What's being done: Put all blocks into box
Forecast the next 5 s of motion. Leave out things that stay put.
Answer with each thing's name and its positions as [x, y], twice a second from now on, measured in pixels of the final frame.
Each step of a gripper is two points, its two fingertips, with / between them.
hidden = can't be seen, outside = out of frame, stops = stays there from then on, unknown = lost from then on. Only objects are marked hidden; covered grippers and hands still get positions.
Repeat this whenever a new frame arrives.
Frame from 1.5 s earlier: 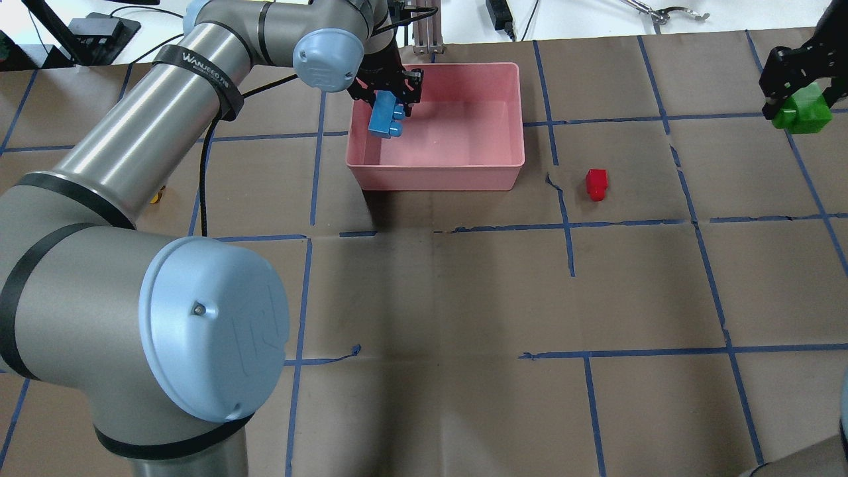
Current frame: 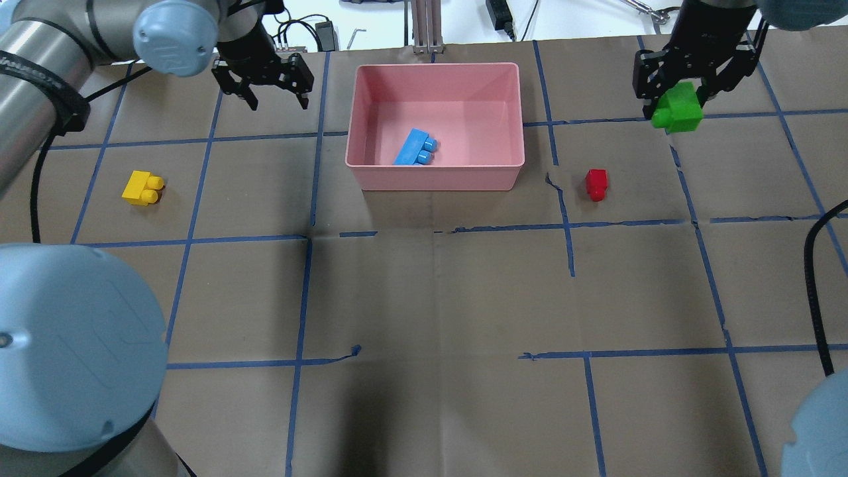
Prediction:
green block: [677, 107] [520, 116] [478, 118] [462, 111] [448, 136] stops
yellow block: [143, 188] [143, 188] [143, 188] [143, 188] [139, 188] [154, 175] [186, 152] [218, 129] [270, 112] [345, 103] [384, 108]
robot's left gripper: [212, 117]/[257, 115] [138, 146]/[180, 148] [113, 161]/[153, 169] [114, 168]/[152, 177] [123, 182]/[159, 191] [126, 193]/[146, 199] [138, 188]/[145, 190] [192, 154]/[200, 154] [292, 114]/[300, 113] [361, 108]/[368, 106] [373, 107]/[394, 99]
robot's right gripper: [600, 118]/[641, 116] [487, 123]/[523, 124] [458, 120]/[489, 120] [437, 111]/[468, 113] [426, 104]/[473, 109] [491, 97]/[541, 101] [574, 119]/[626, 124] [584, 157]/[633, 162] [576, 178]/[620, 182] [580, 191]/[612, 192] [590, 187]/[607, 188]

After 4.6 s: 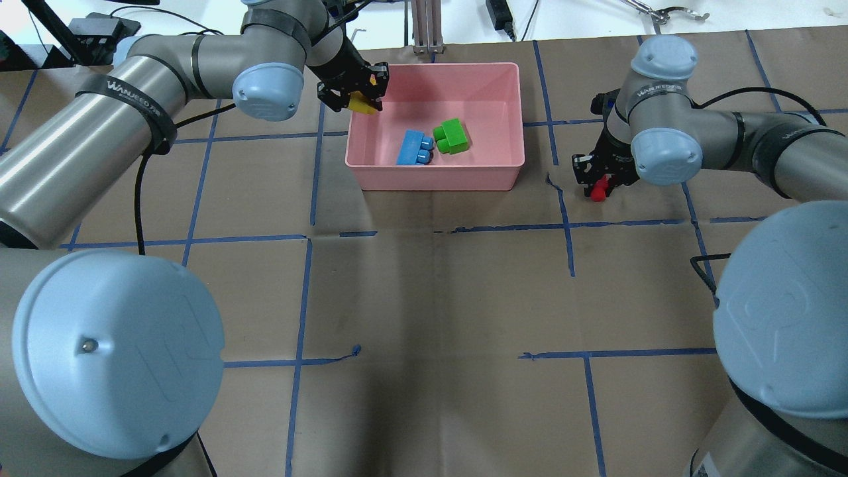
yellow block: [363, 101] [388, 107] stops
red block: [599, 186] [607, 170] [616, 150] [583, 113] [520, 97] [455, 106] [434, 112] [420, 118] stops
robot's left gripper: [370, 108]/[377, 106] [370, 105]/[397, 95] [347, 93]/[392, 78] [263, 118]/[319, 111] [203, 146]/[266, 145] [200, 146]/[261, 146] [206, 139]/[266, 139] [202, 131]/[263, 131] [202, 127]/[263, 126] [202, 121]/[263, 121] [196, 112]/[259, 112]
robot's right gripper: [584, 193]/[608, 194] [592, 182]/[609, 183] [605, 144]/[624, 145] [569, 108]/[589, 109] [462, 106]/[481, 107] [432, 116]/[461, 117] [436, 99]/[483, 102] [471, 66]/[524, 69] [555, 96]/[616, 96] [592, 149]/[663, 149] [594, 158]/[667, 158]

